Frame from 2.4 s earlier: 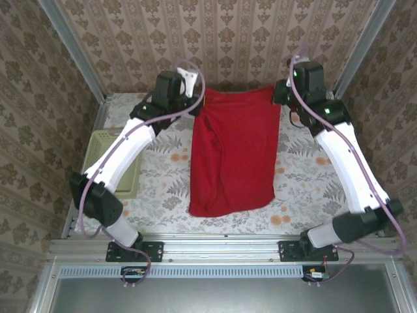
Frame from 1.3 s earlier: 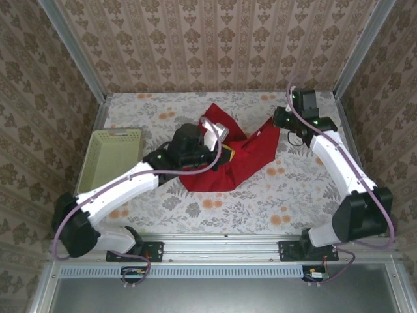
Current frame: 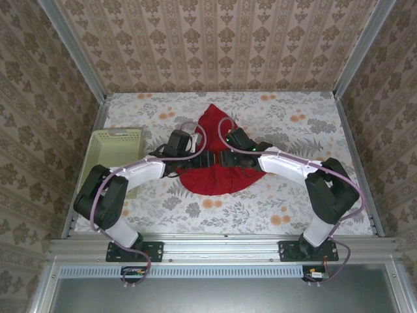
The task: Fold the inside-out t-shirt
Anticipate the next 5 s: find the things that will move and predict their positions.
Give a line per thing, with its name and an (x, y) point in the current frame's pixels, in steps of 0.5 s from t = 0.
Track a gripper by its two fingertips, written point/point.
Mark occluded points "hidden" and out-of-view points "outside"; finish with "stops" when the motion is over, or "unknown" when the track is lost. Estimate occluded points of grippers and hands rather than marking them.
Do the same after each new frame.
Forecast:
robot's left gripper: (202, 160)/(213, 159) (213, 157)/(214, 157) (217, 162)/(217, 162) (201, 164)/(209, 164) (207, 171)/(216, 170) (212, 177)/(214, 177) (210, 181)/(211, 181) (206, 180)/(212, 180) (208, 180)/(215, 181) (211, 181)/(214, 181) (208, 179)/(210, 179)
robot's right gripper: (224, 159)/(237, 157) (243, 152)/(244, 152) (264, 153)/(264, 153) (252, 153)/(263, 151) (227, 171)/(240, 168) (238, 167)/(240, 167) (242, 170)/(243, 170) (242, 188)/(247, 187) (228, 171)/(237, 169) (229, 168)/(232, 167) (228, 158)/(231, 158)

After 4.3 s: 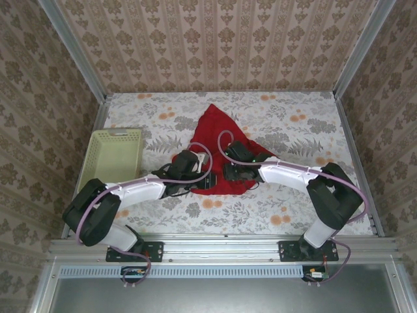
robot's left gripper: (210, 179)/(215, 180) (209, 182)/(210, 182) (208, 174)/(209, 175) (206, 175)/(207, 175) (204, 173)/(206, 173) (204, 174)/(206, 174) (201, 162)/(208, 164) (215, 171)/(223, 174) (220, 172)/(223, 173) (214, 178)/(214, 178) (200, 180)/(200, 180)
robot's right gripper: (227, 173)/(235, 171) (232, 161)/(232, 161) (222, 168)/(231, 166) (227, 160)/(228, 160) (216, 165)/(227, 162) (225, 162)/(226, 162) (223, 155)/(224, 155) (216, 151)/(217, 151) (220, 150)/(221, 150) (223, 150)/(224, 150) (225, 153)/(228, 153)

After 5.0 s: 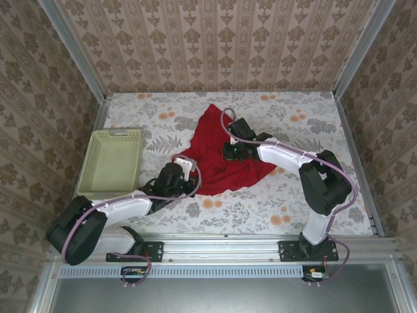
robot's left gripper: (200, 180)/(200, 180) (199, 182)/(199, 182) (197, 182)/(197, 182) (196, 182)/(197, 182) (189, 179)/(197, 181) (194, 178)/(203, 180) (198, 178)/(201, 178) (187, 176)/(188, 176) (187, 168)/(200, 172) (201, 172)/(210, 179) (202, 171)/(209, 177)
robot's right gripper: (225, 153)/(228, 153) (216, 169)/(221, 167) (214, 175)/(221, 171) (211, 166)/(211, 166) (209, 168)/(209, 168) (197, 168)/(197, 168) (201, 161)/(207, 159) (217, 170)/(225, 168) (221, 172)/(232, 169) (238, 167)/(249, 167) (243, 167)/(254, 167)

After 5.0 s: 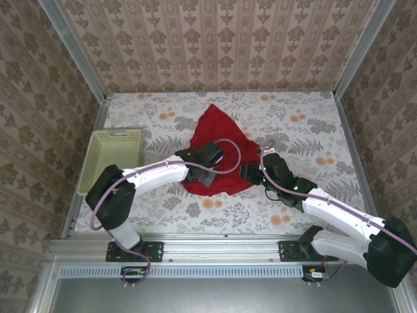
robot's left gripper: (202, 171)/(210, 177) (204, 171)/(206, 172) (205, 167)/(206, 167) (194, 161)/(194, 161) (175, 163)/(175, 163) (170, 168)/(180, 166) (181, 171)/(190, 167) (184, 175)/(195, 169) (192, 170)/(195, 168) (190, 161)/(191, 161) (183, 166)/(183, 165)
robot's right gripper: (243, 167)/(254, 167) (243, 168)/(254, 168) (242, 170)/(254, 170) (234, 169)/(246, 168) (217, 165)/(229, 163) (222, 166)/(234, 163) (229, 167)/(242, 164) (231, 168)/(245, 165) (233, 168)/(246, 166) (240, 158)/(254, 158) (231, 147)/(244, 147)

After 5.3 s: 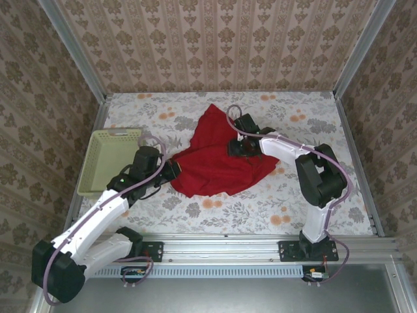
red t-shirt: (221, 158) (233, 150) (247, 140) (249, 149) (243, 174) (244, 175) (244, 175) (238, 172) (238, 174) (238, 174) (235, 172)
robot's left gripper: (178, 167)/(178, 167) (176, 161)/(177, 161) (203, 129)/(203, 129) (174, 122)/(175, 122) (163, 141)/(176, 139) (193, 152)/(208, 152) (189, 168)/(204, 167) (158, 161)/(173, 156) (183, 163)/(199, 161) (217, 171)/(227, 173) (209, 173)/(209, 173)
robot's right gripper: (231, 151)/(241, 151) (242, 135)/(243, 135) (303, 106)/(303, 106) (285, 104)/(285, 104) (231, 128)/(247, 125) (275, 169)/(290, 175) (265, 162)/(265, 162) (208, 176)/(209, 176) (237, 165)/(250, 162) (251, 179)/(261, 179) (252, 168)/(252, 168)

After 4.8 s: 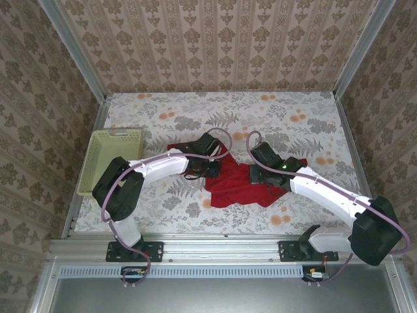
red t-shirt: (237, 173) (232, 170) (230, 170) (229, 172) (229, 173) (229, 173) (229, 172) (228, 172) (228, 171) (226, 170) (223, 167)
robot's left gripper: (216, 173)/(216, 173) (181, 160)/(181, 160) (180, 173)/(183, 173) (198, 157)/(213, 161) (212, 166)/(217, 168) (208, 161)/(208, 161) (199, 157)/(199, 157) (195, 156)/(195, 156) (194, 156)/(194, 156) (194, 155)/(194, 155) (194, 151)/(194, 151)
robot's right gripper: (256, 173)/(257, 172) (239, 154)/(239, 154) (240, 157)/(247, 157) (241, 170)/(255, 169) (252, 189)/(264, 189) (229, 166)/(241, 166) (210, 168)/(218, 167) (225, 156)/(231, 155) (204, 170)/(210, 168) (210, 158)/(220, 155) (208, 153)/(209, 153)

